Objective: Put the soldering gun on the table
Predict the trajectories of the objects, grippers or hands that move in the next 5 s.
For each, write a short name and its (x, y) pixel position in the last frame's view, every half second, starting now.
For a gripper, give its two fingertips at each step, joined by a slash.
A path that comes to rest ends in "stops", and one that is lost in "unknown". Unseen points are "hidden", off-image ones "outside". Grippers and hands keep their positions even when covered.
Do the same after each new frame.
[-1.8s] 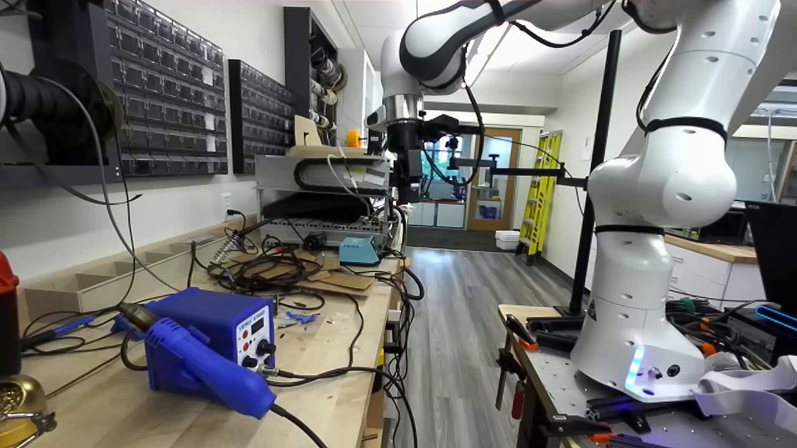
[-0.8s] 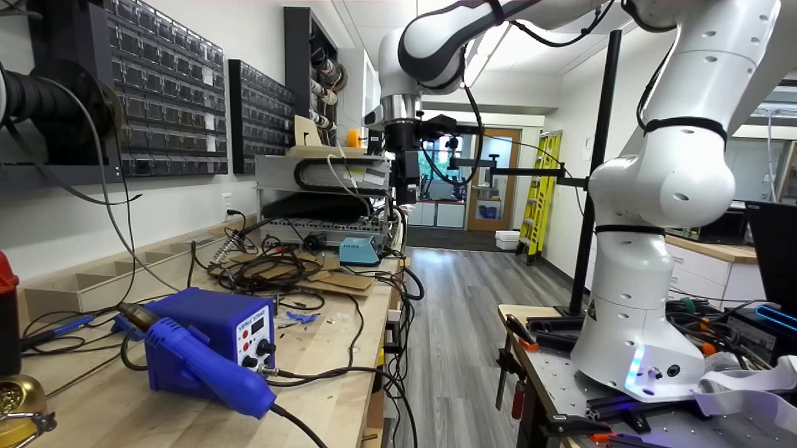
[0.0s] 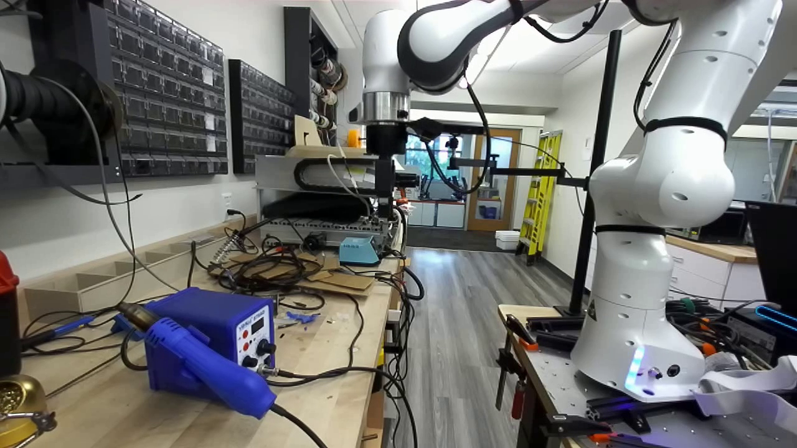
gripper: (386, 210)/(383, 217) (366, 228)/(353, 239) (327, 261)/(304, 275) (321, 264)/(297, 279) (321, 264)/(297, 278) (313, 261)/(287, 275) (294, 255)/(259, 267) (290, 272)/(247, 287) (288, 307)/(247, 334) (278, 334)/(239, 369) (257, 335)/(214, 369)

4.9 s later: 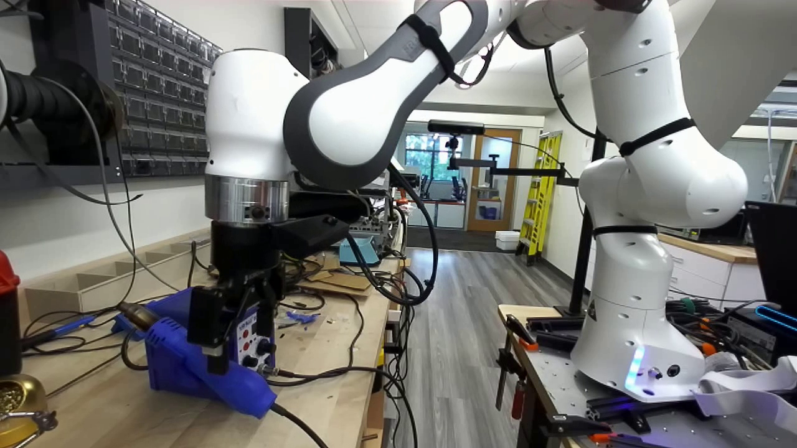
blue soldering gun: (203, 363) (203, 363) (203, 363) (202, 362) (189, 343) (177, 317) (173, 260) (199, 231) (237, 228) (267, 242) (295, 266)
gripper: (262, 335)/(220, 369) (251, 344)/(205, 380) (247, 358)/(201, 396) (234, 374)/(203, 399) (222, 373)/(199, 388) (206, 332)/(182, 343) (199, 282)/(174, 287) (218, 250)/(196, 252) (259, 242)/(242, 244) (289, 252)/(275, 257) (315, 276)/(303, 283)

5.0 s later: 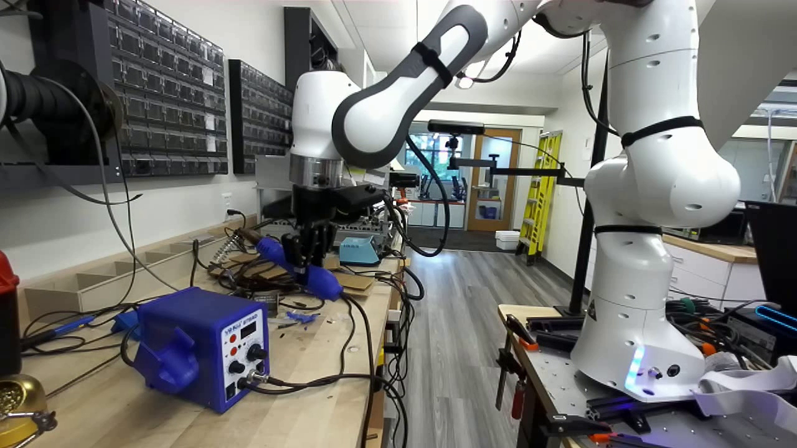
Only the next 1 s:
blue soldering gun: (295, 266) (300, 292) (303, 314)
gripper: (315, 276)/(303, 283) (319, 299)/(307, 307) (321, 321)/(310, 330)

